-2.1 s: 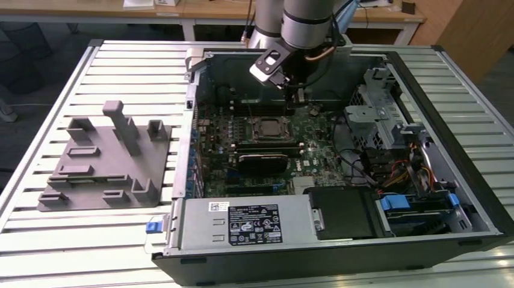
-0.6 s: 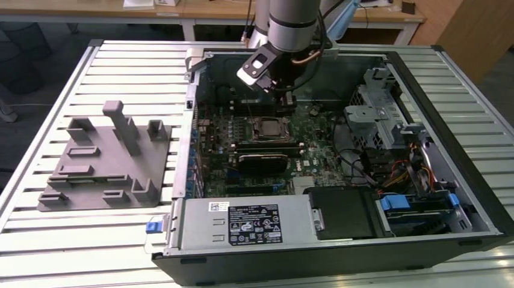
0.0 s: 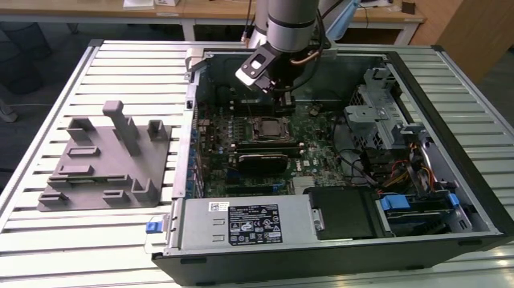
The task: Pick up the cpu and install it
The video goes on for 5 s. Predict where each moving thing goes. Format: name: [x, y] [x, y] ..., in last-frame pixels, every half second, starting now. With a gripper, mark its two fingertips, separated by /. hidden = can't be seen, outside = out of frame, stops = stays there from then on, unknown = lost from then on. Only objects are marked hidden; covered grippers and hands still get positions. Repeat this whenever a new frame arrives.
gripper: [276, 119]/[276, 119] [274, 120]/[274, 119] [270, 120]/[270, 120] [269, 120]/[269, 120] [268, 120]/[268, 120] [264, 121]/[264, 121] [262, 124]/[262, 123] [261, 126]/[261, 126] stops

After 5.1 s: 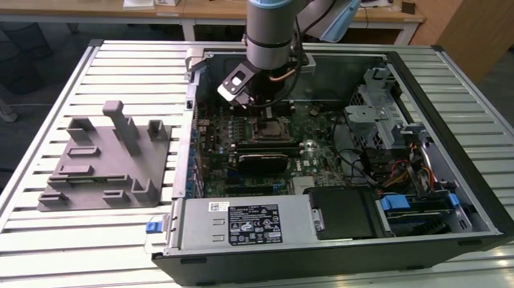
gripper: [261, 130]/[261, 129] [263, 130]/[263, 130] [264, 129]/[264, 129] [264, 125]/[264, 125] [264, 123]/[264, 123] [265, 125]/[265, 124] [268, 125]/[268, 124] stops

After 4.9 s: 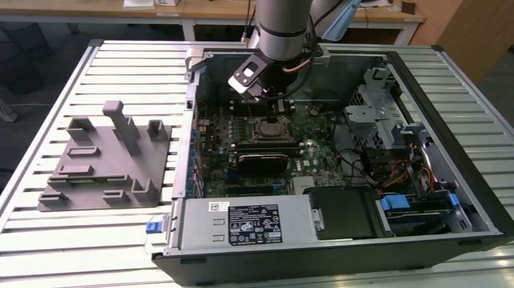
gripper: [271, 125]/[271, 124] [271, 124]/[270, 124] [271, 122]/[271, 122] [271, 122]/[271, 122] [271, 121]/[271, 121] [271, 120]/[271, 119] [271, 118]/[271, 118] [272, 117]/[272, 116] stops

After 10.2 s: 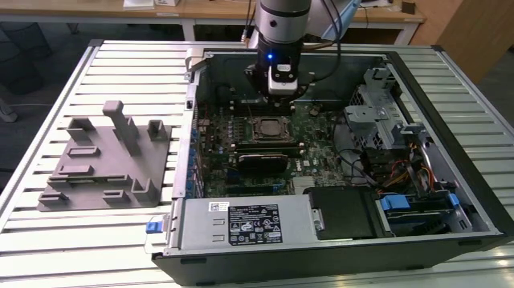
gripper: [271, 115]/[271, 115] [271, 115]/[271, 115] [271, 115]/[271, 115] [271, 115]/[271, 115] [271, 115]/[271, 115] [271, 115]/[271, 115] [271, 115]/[270, 115] [267, 115]/[266, 115] [260, 116]/[260, 116] [257, 116]/[257, 116] [253, 115]/[253, 115]

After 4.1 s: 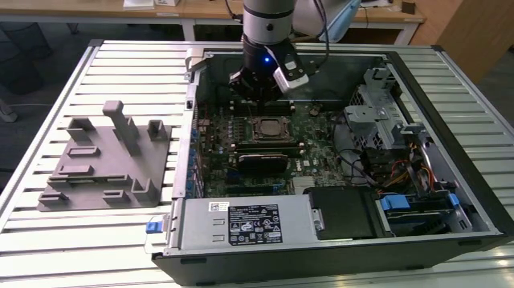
gripper: [260, 116]/[259, 116] [256, 116]/[256, 116] [253, 115]/[252, 115] [249, 115]/[249, 115] [245, 113]/[245, 113] [243, 110]/[243, 110] [241, 108]/[241, 108] stops

